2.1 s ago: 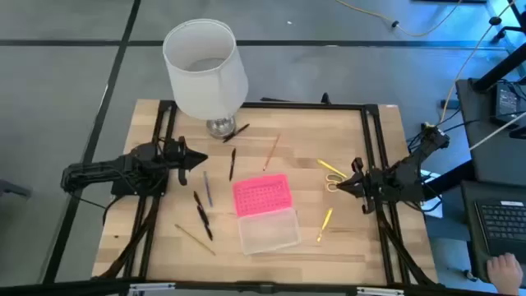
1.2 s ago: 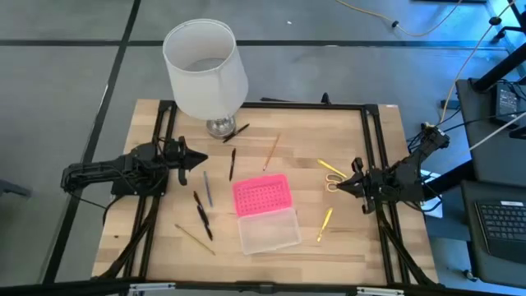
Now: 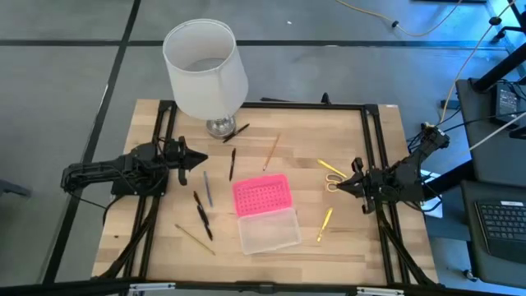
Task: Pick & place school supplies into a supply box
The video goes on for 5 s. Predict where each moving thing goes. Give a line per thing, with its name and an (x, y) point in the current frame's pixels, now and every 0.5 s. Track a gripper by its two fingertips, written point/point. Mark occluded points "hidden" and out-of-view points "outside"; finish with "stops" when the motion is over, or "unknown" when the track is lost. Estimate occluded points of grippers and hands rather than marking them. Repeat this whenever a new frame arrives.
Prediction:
robot's left gripper: (208, 157)/(208, 157) (208, 157)/(208, 157) (208, 157)/(208, 157) (208, 155)/(208, 155) (207, 153)/(207, 153) (208, 153)/(208, 154) (207, 150)/(207, 155) (207, 154)/(205, 158) (214, 164)/(213, 170) (225, 189)/(227, 195) (225, 196)/(230, 201)

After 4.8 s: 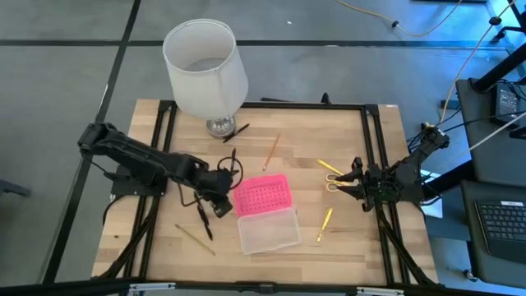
black pen: (233, 164) (233, 164) hidden (233, 164) (233, 164) (233, 164) (233, 164) (233, 164) (234, 168) (238, 182) (244, 203)
robot's left gripper: (224, 200)/(228, 206) (229, 174)/(236, 177) (229, 164)/(236, 166) (233, 157)/(243, 159) (230, 157)/(239, 157) (231, 153)/(238, 153) (231, 156)/(238, 156) (233, 158)/(236, 158) (235, 160)/(237, 160) (254, 169)/(256, 170) (290, 203)/(290, 204)

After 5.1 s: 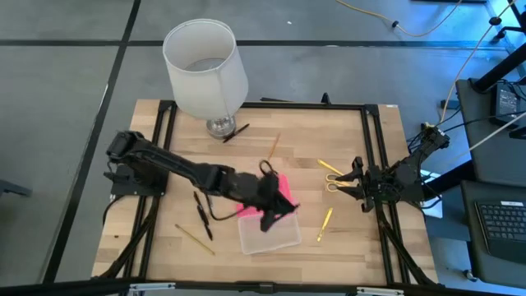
black pen: (245, 207) (252, 216) (259, 224) (261, 224) (261, 221) stops
robot's left gripper: (293, 209)/(294, 211) (287, 228)/(287, 230) (275, 223)/(275, 225) (275, 214)/(276, 217) (275, 212)/(276, 217) (284, 217)/(285, 222) (290, 200)/(291, 206) stops
robot's right gripper: (337, 188)/(335, 180) (337, 188)/(335, 180) (342, 200)/(338, 193) (342, 200)/(338, 193) (342, 200)/(338, 193) (350, 209)/(346, 201) (344, 215)/(339, 207) (339, 216)/(330, 205) (335, 218)/(325, 207) (332, 218)/(321, 209) (330, 216)/(325, 212)

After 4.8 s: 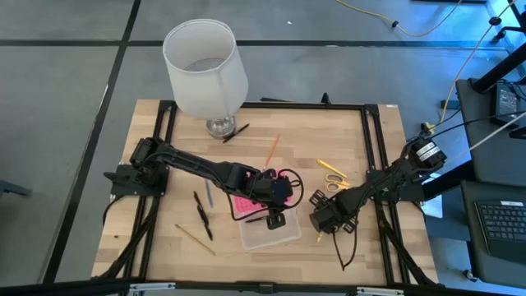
yellow pen: (325, 224) (324, 222) (317, 219) hidden (269, 225) (269, 224) (270, 222) stops
robot's left gripper: (287, 201)/(288, 207) (287, 202)/(288, 208) (277, 207)/(278, 212) (269, 190)/(269, 196) (263, 190)/(263, 197) (259, 190)/(259, 196) (259, 190)/(258, 196) (257, 198)/(256, 204) (248, 206)/(247, 212) (246, 204)/(245, 211) (247, 199)/(244, 214)
robot's right gripper: (331, 217)/(323, 210) (329, 215)/(326, 213) (326, 215)/(324, 212) (286, 215)/(284, 211) (277, 226)/(275, 223) (277, 223)/(276, 219) (282, 221)/(282, 218) (283, 222)/(282, 217) (277, 223)/(275, 216) (283, 214)/(281, 206) (298, 195)/(299, 187)

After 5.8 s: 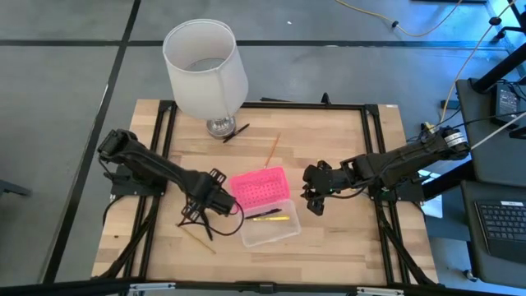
robot's left gripper: (211, 192)/(204, 201) (211, 191)/(204, 200) (212, 194)/(205, 202) (212, 196)/(206, 202) (212, 199)/(209, 202) (213, 201)/(212, 202) (223, 203)/(222, 205) (275, 209)/(275, 210) (285, 221)/(285, 223) (278, 221)/(278, 223) (279, 221)/(279, 223)
robot's right gripper: (301, 196)/(303, 189) (301, 198)/(303, 191) (301, 199)/(303, 192) (301, 198)/(304, 192) (301, 198)/(303, 192) (301, 199)/(303, 191) (301, 199)/(303, 191) (316, 188)/(319, 181) (329, 185)/(330, 177) stops

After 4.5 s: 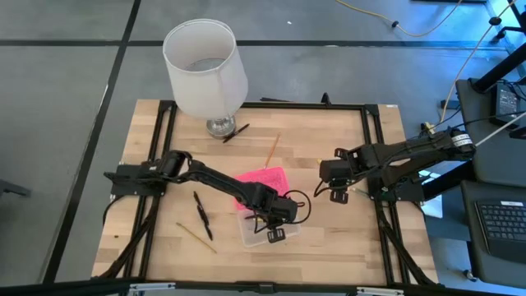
robot's left gripper: (278, 221)/(278, 223) (279, 221)/(279, 223) (278, 223)/(279, 227) (281, 211)/(282, 216) (271, 201)/(272, 207) (264, 196)/(266, 202) (260, 197)/(262, 203) stops
robot's right gripper: (329, 185)/(330, 177) (330, 185)/(330, 177) (330, 185)/(330, 177) (330, 186)/(329, 177) (301, 179)/(298, 171) (277, 156)/(276, 149) (272, 152)/(269, 146) (275, 153)/(272, 146) (273, 150)/(269, 144) (274, 151)/(273, 148) (281, 149)/(281, 149)

